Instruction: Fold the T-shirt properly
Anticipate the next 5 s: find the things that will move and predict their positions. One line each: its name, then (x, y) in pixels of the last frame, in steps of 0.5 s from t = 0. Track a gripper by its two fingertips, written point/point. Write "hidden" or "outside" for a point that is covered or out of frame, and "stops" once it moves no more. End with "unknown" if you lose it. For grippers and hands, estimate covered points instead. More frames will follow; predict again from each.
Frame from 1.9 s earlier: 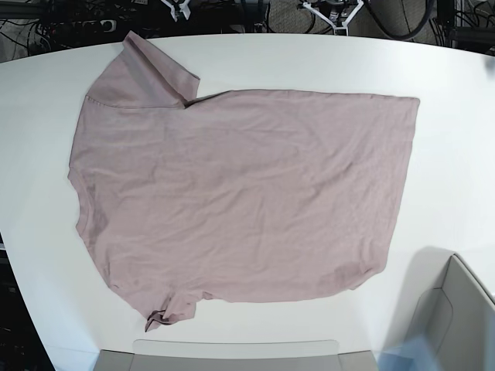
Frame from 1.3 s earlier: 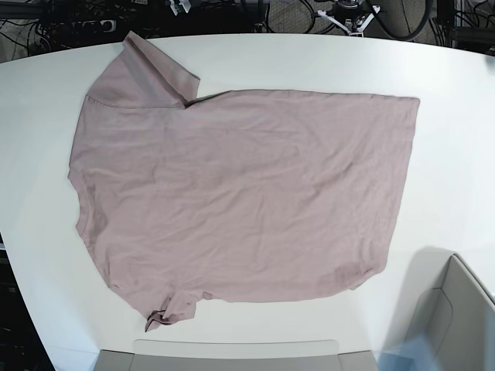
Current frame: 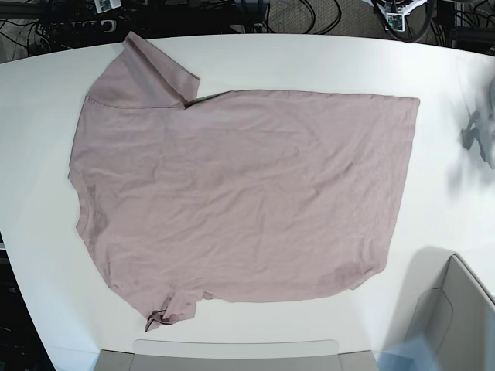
robot's left gripper: (386, 17)/(385, 17) (410, 79)/(409, 79) (400, 112)/(388, 110) (396, 115)/(383, 113) (396, 114)/(383, 112) (396, 113)/(383, 111) (389, 104)/(376, 103) (418, 113)/(410, 120) (427, 112)/(420, 120) (400, 113)/(391, 117) (397, 109)/(396, 110)
robot's right gripper: (139, 5)/(138, 6) (129, 89)/(128, 89) (150, 81)/(138, 87) (86, 108)/(68, 112) (104, 90)/(88, 93) (104, 75)/(91, 73) (134, 79)/(123, 77) (132, 77)/(121, 76) (130, 79)/(119, 78) (130, 79)/(119, 78) (126, 76)/(122, 76)

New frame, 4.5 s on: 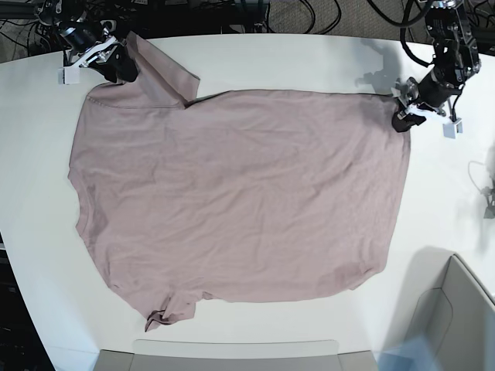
dusty pink T-shirt: (233, 192) (233, 192) (233, 191) (233, 182) (233, 174) (233, 179) (234, 194) (233, 201) (233, 204) stops
robot's left gripper: (400, 113)/(391, 117) (397, 109)/(396, 110) (396, 105)/(395, 105) (391, 90)/(390, 90) (413, 95)/(412, 95) (416, 118)/(415, 118) (417, 138)/(416, 139) (411, 166)/(410, 166) (408, 179)/(407, 179) (400, 184)/(399, 185) (414, 194)/(408, 197)
robot's right gripper: (130, 79)/(119, 78) (126, 76)/(122, 76) (122, 75)/(121, 75) (122, 63)/(121, 63) (86, 75)/(85, 75) (73, 112)/(71, 112) (92, 150)/(91, 150) (94, 174)/(93, 175) (93, 191)/(92, 191) (99, 204)/(98, 204) (92, 215)/(85, 217)

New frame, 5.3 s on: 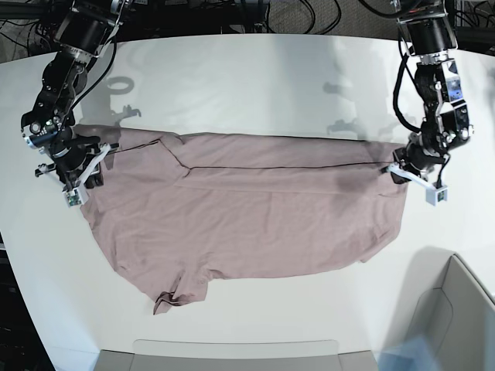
dusty pink T-shirt: (233, 205) (233, 204) (237, 182) (243, 145) (244, 131) (244, 127) stops
robot's left gripper: (393, 179)/(393, 180) (361, 166)/(361, 167) (373, 109)/(372, 109) (373, 69)/(373, 69) (387, 58)/(387, 58) (403, 73)/(402, 73) (412, 130)/(412, 130) (402, 135)/(401, 135) (402, 134)/(402, 134) (402, 135)/(402, 135) (420, 156)/(413, 156)
robot's right gripper: (98, 190)/(91, 192) (106, 166)/(105, 166) (105, 131)/(105, 131) (111, 93)/(111, 93) (99, 91)/(99, 91) (67, 126)/(67, 126) (107, 215)/(106, 215) (109, 182)/(109, 182) (104, 200)/(99, 203) (133, 215)/(123, 221) (139, 219)/(129, 222)

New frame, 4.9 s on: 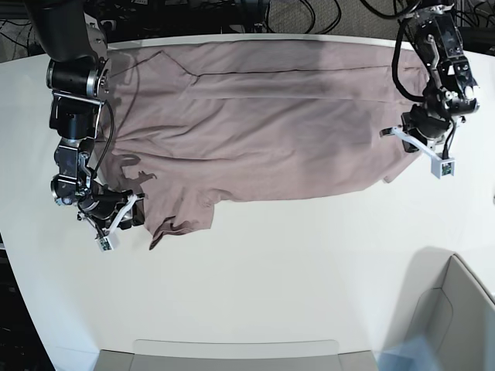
robot's left gripper: (405, 143)/(405, 143) (415, 178)/(404, 176) (400, 177)/(389, 175) (404, 171)/(394, 169) (397, 166)/(387, 163) (390, 167)/(387, 166) (401, 177)/(400, 177) (413, 171)/(412, 171) (426, 178)/(425, 178) (423, 170)/(422, 170) (421, 171)/(420, 171)
robot's right gripper: (138, 219)/(128, 221) (141, 218)/(131, 221) (140, 216)/(129, 219) (136, 214)/(126, 217) (136, 214)/(125, 217) (136, 214)/(126, 217) (129, 216)/(129, 216) (122, 216)/(122, 217) (108, 216)/(108, 216) (110, 219)/(110, 219) (142, 219)/(134, 222)

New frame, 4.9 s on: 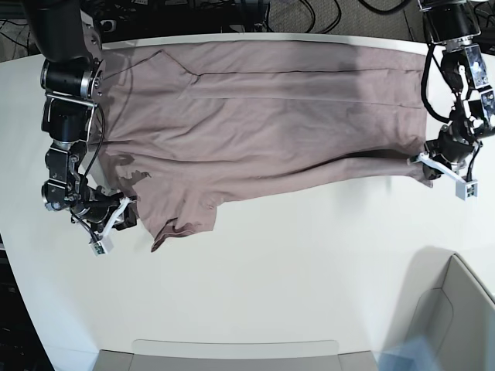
dusty pink T-shirt: (247, 122) (249, 122) (248, 122) (247, 121) (244, 112) stops
robot's left gripper: (422, 171)/(421, 171) (418, 170)/(417, 170) (418, 171)/(417, 171) (418, 168)/(417, 168) (415, 157)/(414, 157) stops
robot's right gripper: (132, 223)/(125, 225) (149, 217)/(147, 218) (145, 214)/(144, 214) (129, 204)/(129, 205) (110, 193)/(109, 194) (112, 187)/(112, 187) (115, 214)/(104, 219) (135, 201)/(135, 201) (128, 204)/(128, 204) (103, 215)/(98, 217) (134, 210)/(126, 213)

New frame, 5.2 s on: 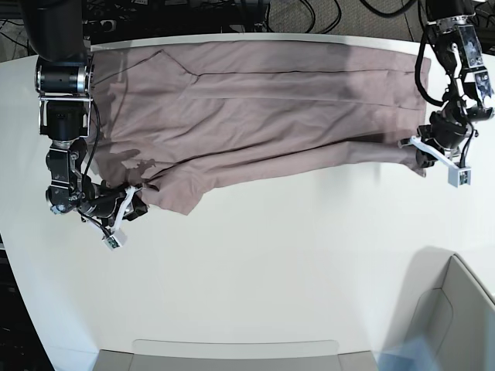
dusty pink T-shirt: (245, 114) (247, 114) (246, 116) (245, 116) (241, 108) (237, 100) (233, 94) stops
robot's left gripper: (415, 159)/(414, 159) (416, 164)/(415, 165) (416, 165)/(415, 165) (415, 163)/(414, 163) (412, 153)/(411, 153) (423, 128)/(422, 128) (420, 109)/(419, 109) (412, 89)/(411, 89) (418, 91)/(405, 90) (418, 102)/(405, 102) (424, 93)/(411, 92)
robot's right gripper: (142, 208)/(134, 211) (145, 203)/(144, 204) (133, 230)/(133, 231) (116, 208)/(115, 209) (94, 186)/(94, 186) (94, 161)/(93, 161) (82, 135)/(81, 135) (85, 122)/(85, 122) (97, 116)/(87, 122) (116, 110)/(104, 119) (113, 109)/(101, 118)

